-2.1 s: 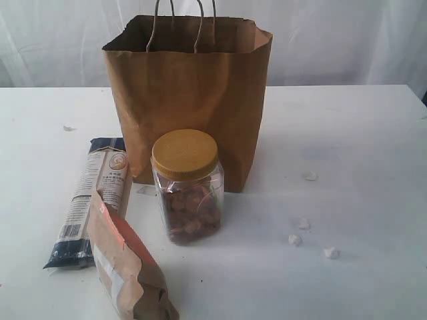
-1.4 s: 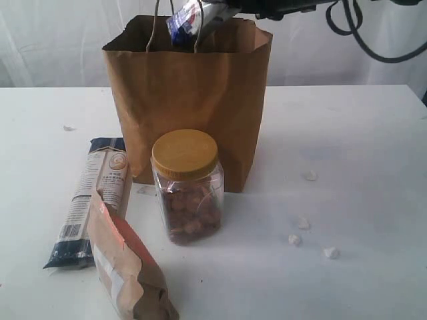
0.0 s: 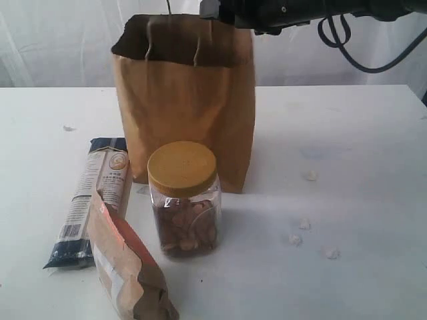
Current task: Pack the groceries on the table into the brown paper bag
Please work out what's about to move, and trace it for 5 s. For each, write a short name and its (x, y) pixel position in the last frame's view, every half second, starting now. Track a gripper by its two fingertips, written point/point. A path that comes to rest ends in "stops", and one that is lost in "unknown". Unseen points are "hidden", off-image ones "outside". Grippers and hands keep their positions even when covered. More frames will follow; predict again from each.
robot's right gripper: (201, 12)/(234, 21) (197, 20)/(225, 27) outside (413, 113)/outside (423, 224)/(423, 224) outside outside outside outside outside outside

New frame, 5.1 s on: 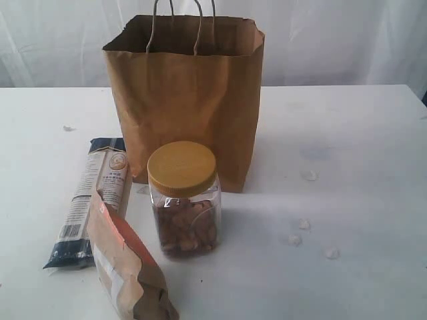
brown pouch with orange label: (128, 267) (128, 267) (128, 267) (128, 267) (128, 267) (128, 267) (124, 271) (126, 275) (95, 230) (28, 107) hidden
robot's left gripper: outside outside outside (39, 174)/(41, 177) (109, 113)/(92, 225) (119, 136)/(114, 228) (141, 166)/(124, 256) (154, 177)/(139, 253) (134, 211)/(133, 242) outside/(2, 55) outside

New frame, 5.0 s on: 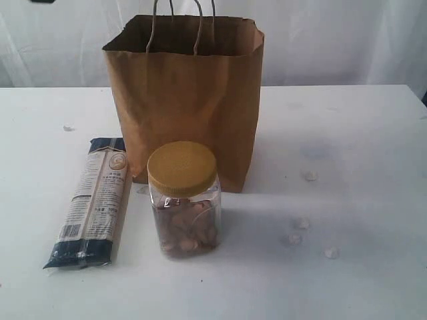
brown pouch with orange label: hidden hidden (175, 4) (173, 17) (183, 53) hidden hidden hidden hidden hidden hidden
robot's left gripper: outside outside outside outside outside outside outside outside outside (17, 73)/(20, 74) outside

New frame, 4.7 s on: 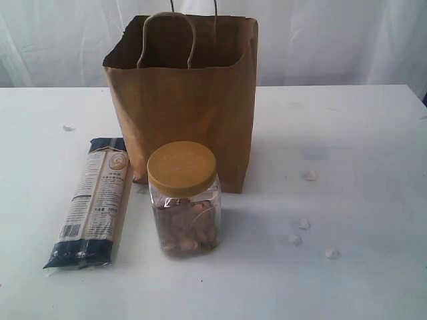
robot's right gripper: outside outside outside outside outside outside outside outside outside (386, 192)/(387, 192) (308, 146)/(317, 145)

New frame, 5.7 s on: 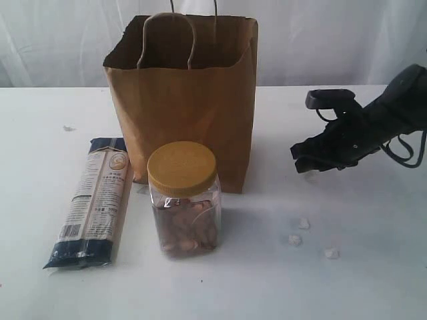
small white garlic clove: (310, 175) (310, 175) hidden (308, 176) (308, 176) hidden hidden hidden hidden (218, 45) hidden
robot's right gripper: (296, 168)/(317, 167) (301, 173)/(315, 172) (307, 189)/(307, 189) (303, 161)/(317, 156) (297, 178)/(315, 173) (284, 178)/(292, 177) (302, 170)/(311, 168) outside (211, 18)/(218, 19) (211, 38)/(218, 38) (213, 26)/(226, 26)

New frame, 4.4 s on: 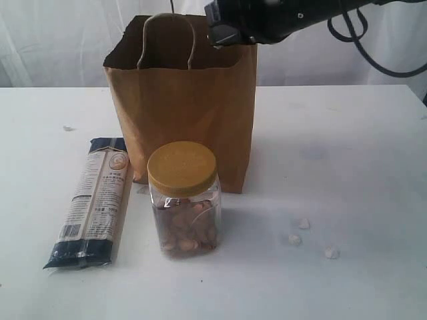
small white garlic clove: (304, 224) (304, 224) (304, 224) (304, 224) (304, 224) (304, 224) (304, 224) hidden hidden hidden (294, 57)
robot's right gripper: (210, 38)/(217, 38) (211, 29)/(224, 29) outside (357, 109)/(357, 109) (313, 185)/(313, 185) (296, 214)/(314, 209) (294, 224)/(312, 219) (300, 223)/(307, 221) (303, 214)/(308, 212) (322, 218)/(326, 217) (296, 51)/(300, 51)

